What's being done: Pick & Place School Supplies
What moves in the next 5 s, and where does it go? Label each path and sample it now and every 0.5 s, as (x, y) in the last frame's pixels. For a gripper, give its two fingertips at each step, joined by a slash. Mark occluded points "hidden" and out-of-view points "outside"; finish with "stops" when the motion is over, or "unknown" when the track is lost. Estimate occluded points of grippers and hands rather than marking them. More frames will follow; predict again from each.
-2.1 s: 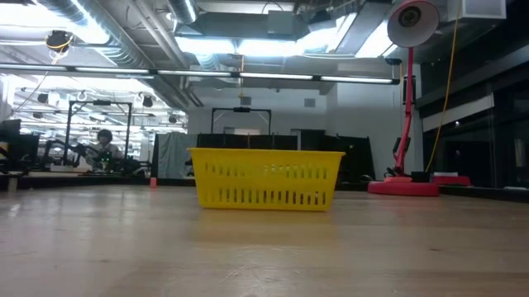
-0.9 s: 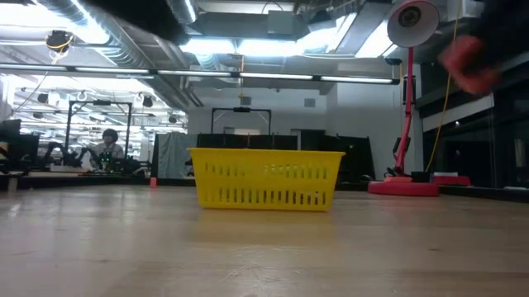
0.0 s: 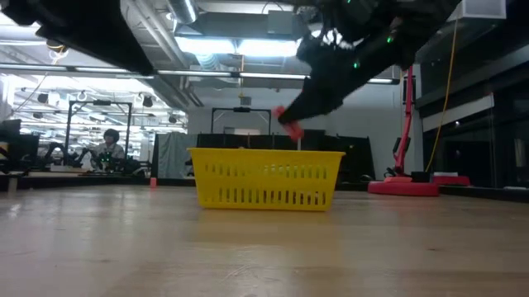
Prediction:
orange highlighter: (288, 123) (292, 149) hidden hidden hidden hidden hidden hidden hidden hidden hidden
robot's left gripper: (137, 67)/(150, 71) (136, 65)/(149, 69) (134, 66)/(147, 69) (117, 80)/(130, 84) (123, 79)/(135, 82) (123, 79)/(135, 82) (114, 81)/(127, 85) (116, 80)/(128, 83) (115, 81)/(127, 84) (114, 85)/(126, 88) (114, 85)/(126, 88)
robot's right gripper: (279, 124)/(280, 124) (286, 150)/(287, 150) (297, 157)/(303, 158) (390, 136)/(393, 133) (404, 143)/(393, 135) (397, 163)/(385, 158) (399, 164)/(389, 161) (399, 168)/(390, 165) (396, 181)/(387, 179) (399, 181)/(392, 180) (400, 180)/(396, 179)

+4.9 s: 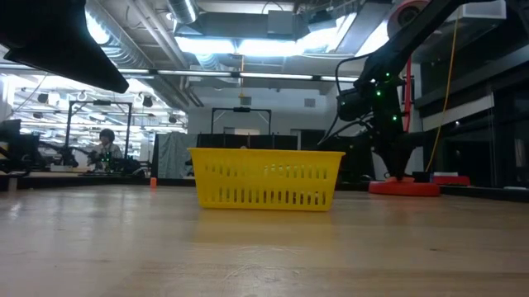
orange highlighter: (399, 179) (400, 172) (348, 138) (304, 135) hidden hidden hidden hidden hidden hidden hidden
robot's left gripper: (114, 85)/(126, 88) (114, 85)/(126, 88) (115, 84)/(127, 88) (116, 83)/(128, 86) (113, 85)/(125, 88) (84, 101)/(99, 106) (85, 1)/outside outside outside (146, 63)/(160, 63) (151, 144)/(163, 144)
robot's right gripper: (400, 180)/(396, 179) (397, 171)/(393, 170) (361, 142)/(355, 142) (296, 122)/(292, 122) (285, 136)/(280, 134) (283, 123)/(276, 125) (325, 11)/(305, 30) outside outside outside outside

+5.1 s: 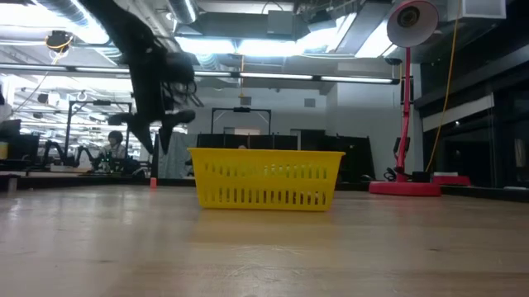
orange highlighter: (153, 182) (153, 182) (153, 182) (153, 182) (154, 183) (156, 183) (232, 128) (262, 152) hidden hidden hidden
robot's left gripper: (152, 152)/(164, 152) (154, 172)/(166, 173) (148, 174)/(160, 175) (147, 186)/(160, 188) (152, 186)/(160, 187) (159, 186)/(162, 186) (235, 131)/(237, 130) (263, 156)/(266, 154) (271, 143)/(285, 134) (296, 118)/(310, 107) (375, 24)/outside
robot's right gripper: outside outside outside outside outside outside/(517, 12) (515, 49)/(496, 60) (511, 50)/(493, 60) outside/(508, 54) outside/(527, 41) outside

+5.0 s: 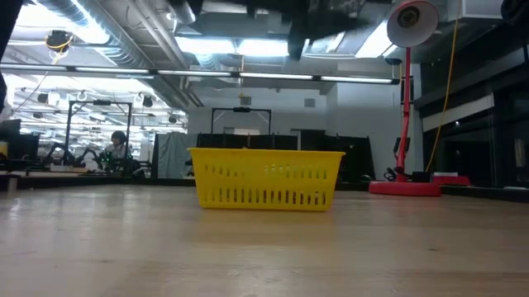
orange highlighter: hidden hidden hidden hidden hidden hidden hidden hidden (231, 123) (268, 127) (270, 145)
robot's left gripper: (375, 24)/outside outside (252, 41)/(265, 34) (18, 155)/(27, 151) outside outside outside outside (204, 115)/(209, 114) (271, 125)/(274, 123) (273, 136)/(277, 129)
robot's right gripper: outside outside outside/(423, 7) outside/(438, 8) outside/(437, 6) outside/(444, 2) outside outside outside/(451, 0) outside/(448, 8) outside/(448, 9)

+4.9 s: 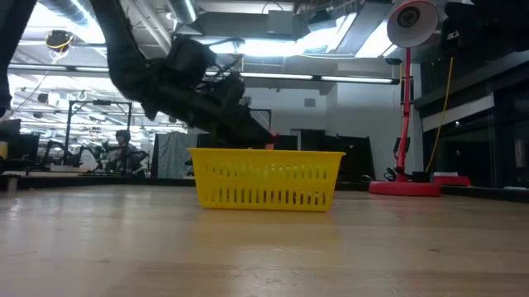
robot's left gripper: (271, 144)/(275, 141) (254, 102)/(253, 95) (191, 95)/(187, 88) (169, 110)/(159, 105) (154, 97)/(143, 90) (137, 72)/(122, 62) (143, 80)/(131, 77) stops
robot's right gripper: outside/(448, 9) outside/(447, 10) outside outside outside outside outside (464, 6)/(444, 19) (462, 20)/(443, 28) outside outside

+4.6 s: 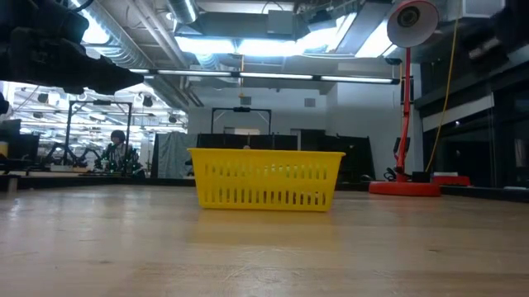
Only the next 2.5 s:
robot's right gripper: outside outside stops

